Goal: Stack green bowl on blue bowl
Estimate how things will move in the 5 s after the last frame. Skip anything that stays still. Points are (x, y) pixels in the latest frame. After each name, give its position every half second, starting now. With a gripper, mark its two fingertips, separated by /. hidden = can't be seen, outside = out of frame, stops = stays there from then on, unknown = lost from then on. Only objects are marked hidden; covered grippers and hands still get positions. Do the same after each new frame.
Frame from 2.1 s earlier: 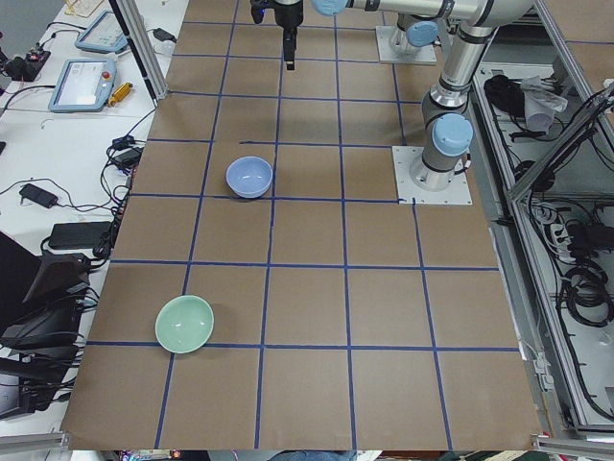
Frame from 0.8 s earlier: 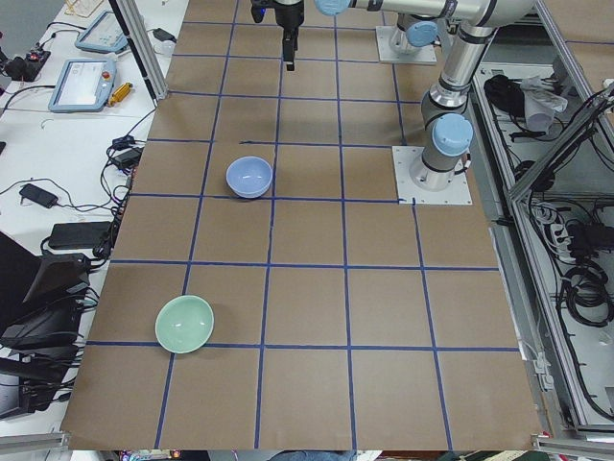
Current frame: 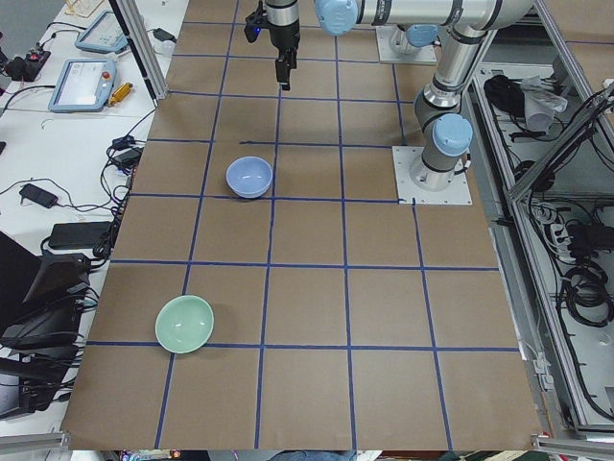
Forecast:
robot's left gripper: (287, 89)/(293, 69) (278, 136)/(289, 113) (260, 197)/(277, 173) (235, 252)/(259, 230) (221, 292)/(250, 275) (210, 314)/(241, 300) (204, 321)/(236, 312) (209, 327)/(240, 321) (211, 328)/(241, 322) (218, 328)/(233, 325) (222, 327)/(228, 326)

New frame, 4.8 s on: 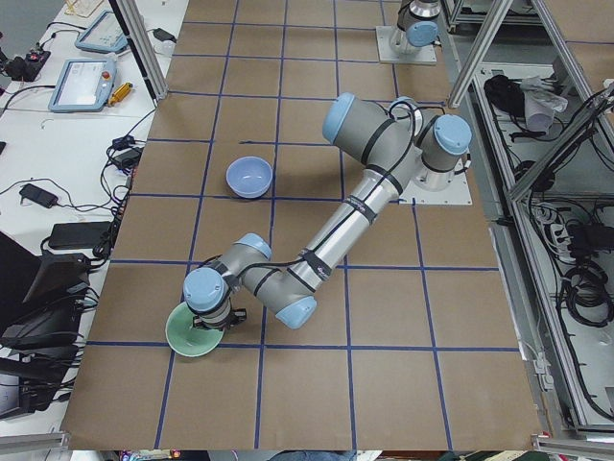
green bowl: (195, 328) (195, 329) (195, 329) (193, 328) (188, 309) (182, 257) (200, 210) (232, 165) (241, 161) (248, 160) (250, 164)
robot's left gripper: (221, 327)/(229, 326) (223, 326)/(225, 326) (223, 326)/(225, 325) (222, 325)/(224, 325) (217, 318)/(219, 317) (207, 268)/(209, 268) (219, 203)/(221, 203) (256, 167)/(258, 167) (271, 159)/(273, 159) (272, 162)/(274, 162) (266, 163)/(278, 164)

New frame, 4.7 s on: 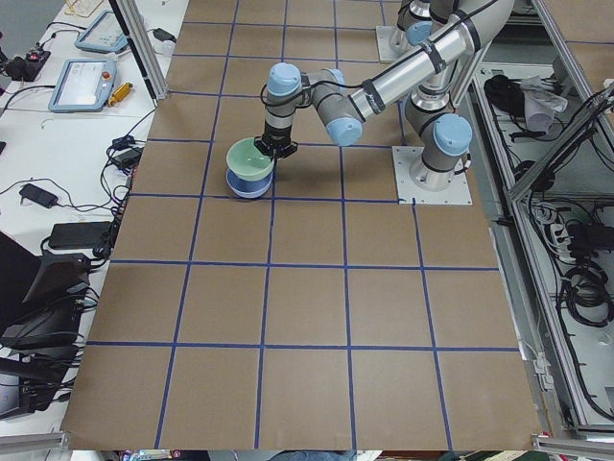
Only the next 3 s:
green bowl: (250, 159) (250, 166) (249, 172) stops
robot's left gripper: (272, 163)/(275, 164) (261, 160)/(280, 162) (255, 135)/(281, 137) (265, 97)/(290, 92) (279, 77)/(300, 64) (293, 72)/(301, 52) (303, 68)/(306, 50)

